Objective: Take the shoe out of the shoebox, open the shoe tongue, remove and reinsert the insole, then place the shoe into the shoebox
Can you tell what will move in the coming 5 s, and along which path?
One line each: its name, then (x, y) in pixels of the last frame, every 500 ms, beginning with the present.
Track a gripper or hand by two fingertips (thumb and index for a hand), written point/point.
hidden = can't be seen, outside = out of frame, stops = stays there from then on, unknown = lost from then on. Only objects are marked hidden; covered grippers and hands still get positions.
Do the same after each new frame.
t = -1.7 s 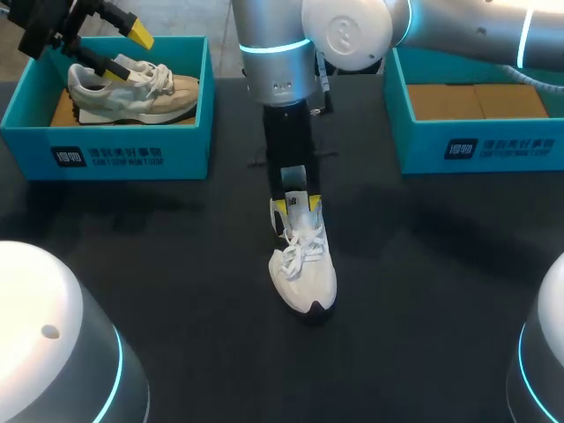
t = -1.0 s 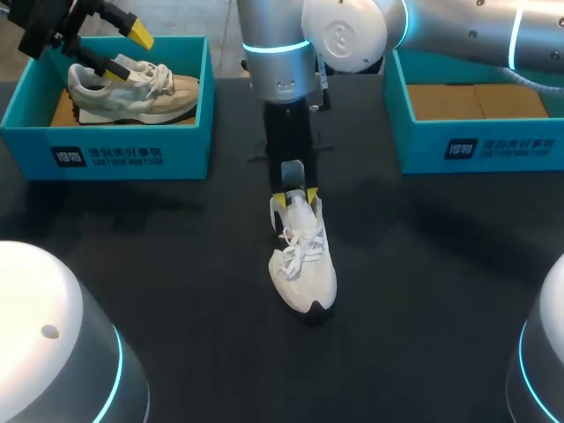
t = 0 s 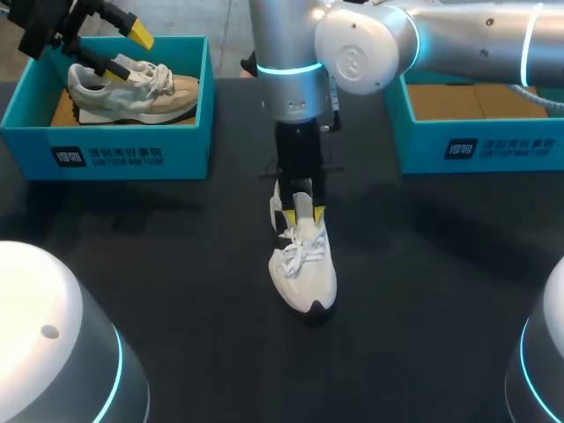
robot's right gripper: (297, 223)/(313, 221) (293, 219)/(311, 217) (287, 203)/(307, 198) (279, 170)/(294, 161) (276, 158)/(285, 142) (296, 179)/(297, 154) (300, 179)/(300, 157) (288, 181)/(287, 162) (288, 183)/(288, 167) (293, 187)/(293, 171) (294, 185)/(294, 178)

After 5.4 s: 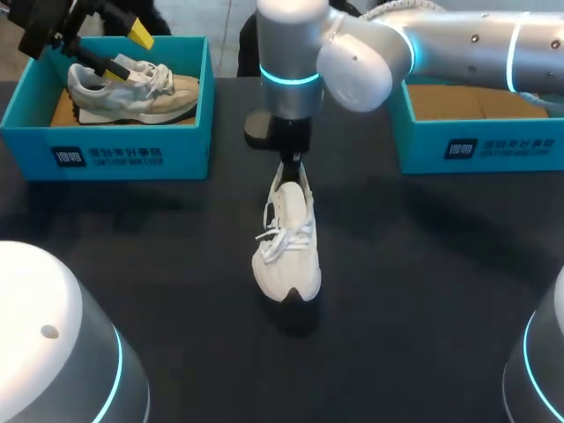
white sneaker: (289, 238) (292, 200) (290, 171) (291, 171) (352, 145) (372, 139) (392, 134) (408, 130) (412, 130) (475, 113) (523, 109)
robot's right gripper: (293, 185)/(293, 181) (300, 151)/(301, 147) (301, 119)/(302, 114) (302, 119)/(303, 114) (350, 97)/(351, 92) (393, 79)/(393, 74) (395, 77)/(395, 72) (395, 77)/(395, 72) (400, 76)/(400, 71) (461, 58)/(461, 53) (517, 54)/(516, 49)

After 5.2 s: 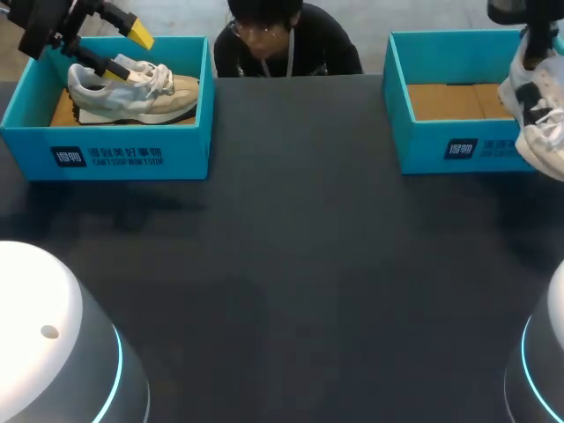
white sneaker: (543, 108) (537, 101) (531, 95) (522, 86) (510, 74) (501, 64) (508, 62) (509, 71) (505, 88) (502, 104) (501, 111)
robot's right gripper: (530, 63)/(529, 58) (554, 57)/(554, 52) outside outside outside outside outside outside outside outside outside

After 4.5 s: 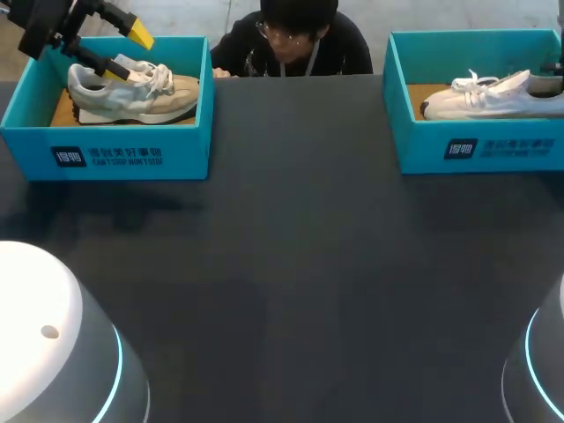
white sneaker: (502, 104) (501, 111) (499, 119) stops
onlooker's hand: (230, 75)/(225, 78) outside outside outside outside outside outside outside outside (308, 76)/(315, 76) (308, 75)/(316, 75)
robot's left gripper: (149, 47)/(129, 76) (149, 47)/(129, 76) (149, 47)/(129, 76) (149, 47)/(129, 76) (149, 47)/(129, 76) (149, 47)/(129, 76) (137, 46)/(113, 71) (111, 36)/(79, 54) (88, 35)/(49, 51) (76, 41)/(34, 57) (69, 41)/(28, 57)
robot's right gripper: outside outside outside (560, 125)/outside outside outside outside outside (557, 130)/outside (557, 152)/outside (558, 155)/outside

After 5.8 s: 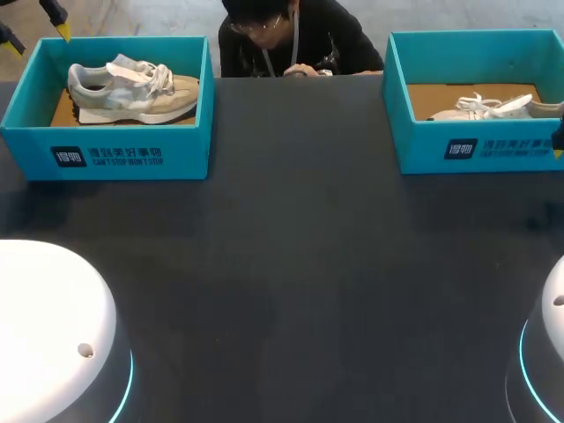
beige and white sneaker: (130, 93) (130, 93) (130, 93) (130, 93) (130, 93) (130, 93) (130, 93) (130, 94) (127, 86) (119, 65) (110, 41)
robot's left gripper: (65, 39)/(23, 51) (62, 39)/(17, 43) (69, 52)/(26, 53) (75, 63)/(43, 62) (78, 65)/(60, 64) (87, 78)/(58, 74) (89, 89)/(61, 86) (87, 100)/(68, 99) (75, 97)/(68, 96) (67, 73)/(60, 72) (52, 39)/(44, 39)

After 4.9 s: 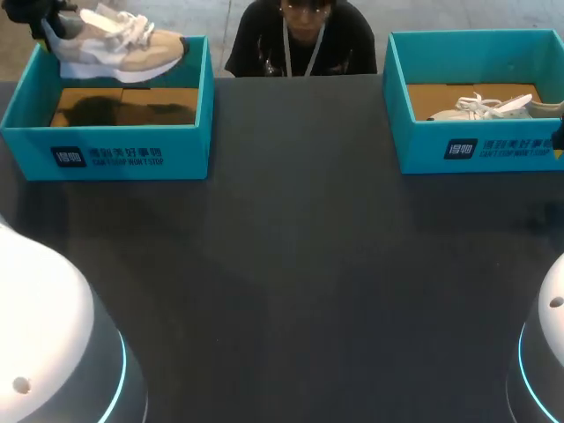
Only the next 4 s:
beige and white sneaker: (113, 48) (100, 17) (97, 17) (95, 17) (104, 29) (120, 56) (157, 98) (202, 134) (248, 167)
robot's left gripper: (56, 47)/(49, 47) (36, 11)/(28, 11) (31, 8)/(22, 8) (29, 9)/(21, 9) (35, 23)/(26, 23) (45, 54)/(36, 53) (78, 95)/(68, 94) (123, 123)/(113, 121) (160, 150)/(150, 149)

